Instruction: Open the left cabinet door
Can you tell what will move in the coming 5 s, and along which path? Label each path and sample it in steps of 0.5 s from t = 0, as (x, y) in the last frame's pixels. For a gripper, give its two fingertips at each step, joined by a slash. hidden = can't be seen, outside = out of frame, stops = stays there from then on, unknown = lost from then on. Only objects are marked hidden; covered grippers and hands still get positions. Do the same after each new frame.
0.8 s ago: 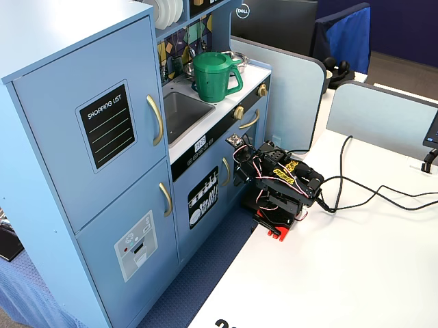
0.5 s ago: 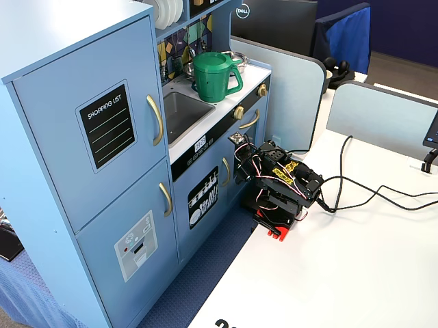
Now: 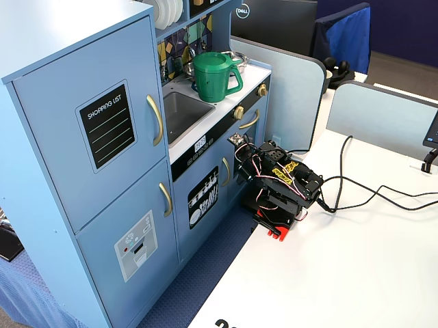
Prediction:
blue cabinet door with shopping list: (102, 121) (102, 121) (102, 121) (102, 121) (102, 121) (107, 124) (111, 126) (116, 129) (113, 127) (112, 127) (122, 136)
black robot gripper: (241, 182)/(238, 184) (219, 155)/(217, 161) (197, 128)/(195, 138) (181, 117)/(181, 141) (166, 124)/(168, 145) (168, 133)/(171, 158) (169, 143)/(175, 170) (171, 153)/(179, 183) (178, 137)/(180, 156) (183, 130)/(181, 139) (182, 153)/(184, 163)

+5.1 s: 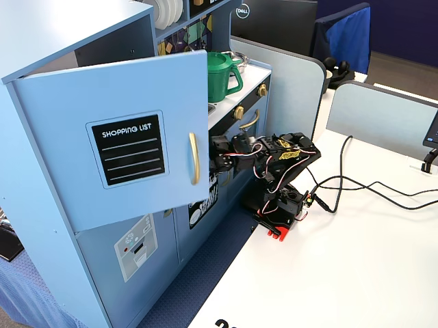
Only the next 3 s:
black robot gripper: (182, 157)/(184, 168) (189, 162)/(191, 172) (190, 154)/(191, 163) (205, 153)/(203, 158) (225, 169)/(223, 172) (232, 178)/(230, 181) (237, 184)/(234, 186)

